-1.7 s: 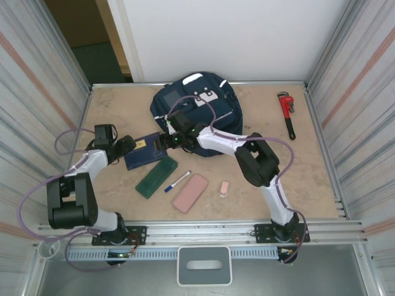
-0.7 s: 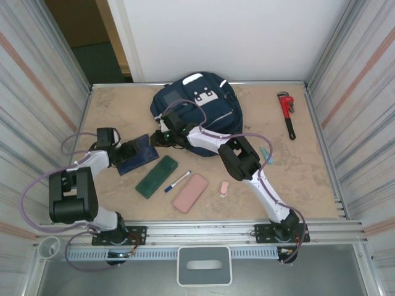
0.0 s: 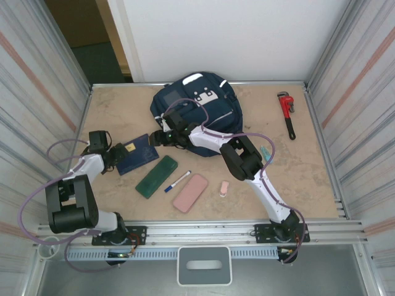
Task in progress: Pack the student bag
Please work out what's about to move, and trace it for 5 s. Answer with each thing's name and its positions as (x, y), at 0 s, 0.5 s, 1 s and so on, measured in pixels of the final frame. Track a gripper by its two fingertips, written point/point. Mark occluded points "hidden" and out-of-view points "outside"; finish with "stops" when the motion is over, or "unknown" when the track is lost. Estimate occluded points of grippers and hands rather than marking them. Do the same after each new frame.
blue book with yellow label: (136, 155) (137, 153) (139, 151) (140, 148) (157, 124) (164, 109) (158, 112) (162, 110) (168, 111) (181, 116) (219, 111)
robot's left gripper: (108, 164)/(123, 153) (114, 165)/(127, 153) (117, 160)/(126, 152) (121, 155)/(129, 147) (123, 145)/(131, 132) (148, 141)/(156, 128) (157, 126)/(162, 114) (161, 115)/(162, 112) (165, 114)/(166, 113) (180, 120)/(180, 121) (186, 117)/(193, 118)
robot's right gripper: (151, 142)/(161, 142) (150, 143)/(159, 143) (147, 145)/(154, 145) (155, 139)/(156, 139) (171, 118)/(172, 118) (181, 108)/(181, 108) (175, 112)/(175, 112) (182, 115)/(183, 115) (191, 122)/(199, 130) (196, 125)/(199, 127) (222, 122)/(222, 122)

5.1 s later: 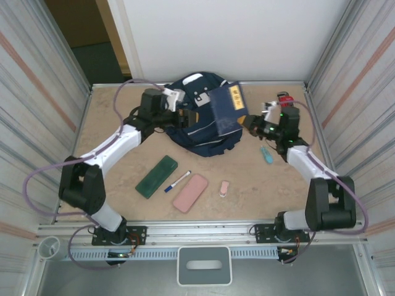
blue book with yellow label: (228, 109) (265, 118) (264, 122) (256, 126) (237, 130) (211, 120) (199, 110) hidden hidden hidden hidden
robot's left gripper: (189, 115)/(198, 117) (212, 121)/(223, 132) (210, 123)/(219, 132) (214, 127)/(214, 127) (204, 102)/(204, 102) (205, 100)/(206, 100) (205, 100)/(205, 100) (209, 110)/(209, 110) (211, 113)/(211, 113) (217, 109)/(226, 110) (167, 124)/(177, 137)
robot's right gripper: (238, 120)/(239, 121) (269, 131)/(270, 131) (269, 135)/(270, 136) (266, 140)/(267, 140) (250, 141)/(251, 142) (219, 122)/(220, 123) (213, 109)/(218, 115) (240, 125)/(249, 131) (239, 129)/(240, 130) (253, 110)/(259, 114) (225, 140)/(236, 142)

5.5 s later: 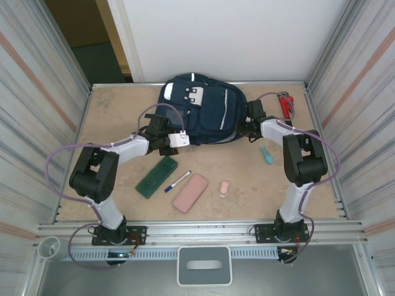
robot's left gripper: (176, 137)/(178, 149) (187, 141)/(187, 144) (189, 141)/(189, 141) (190, 139)/(190, 140) stops
robot's right gripper: (239, 129)/(244, 131) (238, 133)/(247, 135) (218, 149)/(228, 146) (208, 157)/(217, 150) (206, 154)/(215, 147) (201, 149)/(209, 144) (208, 140)/(209, 139) (216, 142)/(216, 142) (209, 150)/(216, 146) (204, 142)/(212, 139) (208, 138)/(209, 138)

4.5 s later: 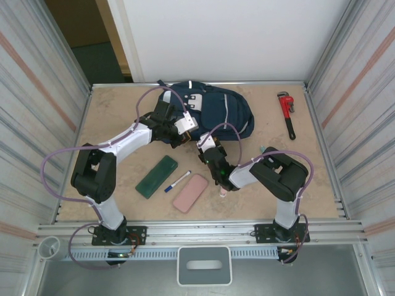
robot's right gripper: (204, 142)/(212, 138) (208, 139)/(208, 138) (211, 141)/(212, 141) (212, 142)/(212, 142) (214, 145)/(214, 145) (216, 149)/(222, 146) (212, 149)/(223, 144) (205, 145)/(216, 141) (211, 139)/(213, 138) (223, 140)/(224, 140) (234, 140)/(234, 140)

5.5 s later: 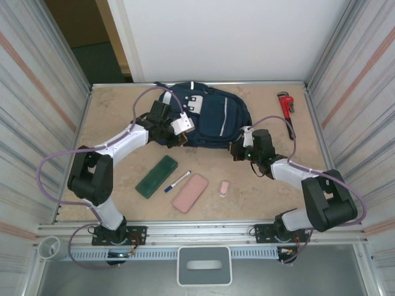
navy backpack: (201, 116) (200, 117) (199, 117) (198, 117) (198, 117) (197, 116) (194, 116) (191, 116) (189, 115) stops
robot's left gripper: (184, 134)/(186, 139) (205, 136)/(207, 150) (214, 145)/(214, 152) (213, 146)/(213, 147) (213, 147)/(213, 147) (207, 144)/(207, 144) (201, 139)/(203, 149) (209, 145)/(209, 146) (202, 141)/(202, 141) (196, 140)/(196, 141) (197, 141)/(197, 142)
robot's right gripper: (231, 146)/(231, 146) (226, 147)/(226, 147) (224, 146)/(224, 146) (222, 144)/(222, 144) (218, 144)/(220, 144) (228, 147)/(228, 147) (225, 148)/(225, 148) (221, 148)/(221, 148) (222, 142)/(222, 142) (215, 147)/(218, 147) (207, 147)/(214, 145)

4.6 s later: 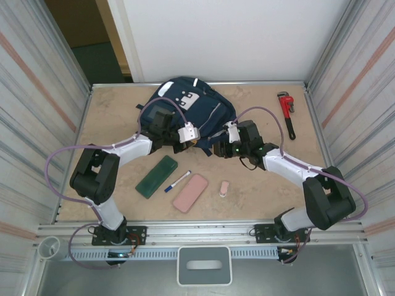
robot's left gripper: (196, 141)/(196, 141) (197, 141)/(197, 142) (198, 142)/(198, 143) (200, 142)/(200, 143) (203, 143)/(203, 143) (201, 134)/(204, 147) (210, 131)/(213, 146) (214, 139)/(214, 140) (208, 128)/(208, 129) (205, 122)/(206, 122) (205, 122)/(206, 122)
robot's right gripper: (213, 148)/(218, 147) (207, 147)/(214, 146) (206, 144)/(210, 144) (214, 145)/(214, 145) (221, 143)/(221, 143) (220, 149)/(224, 150) (236, 144)/(245, 146) (236, 148)/(245, 150) (228, 149)/(240, 148) (216, 150)/(227, 147) (215, 146)/(223, 144)

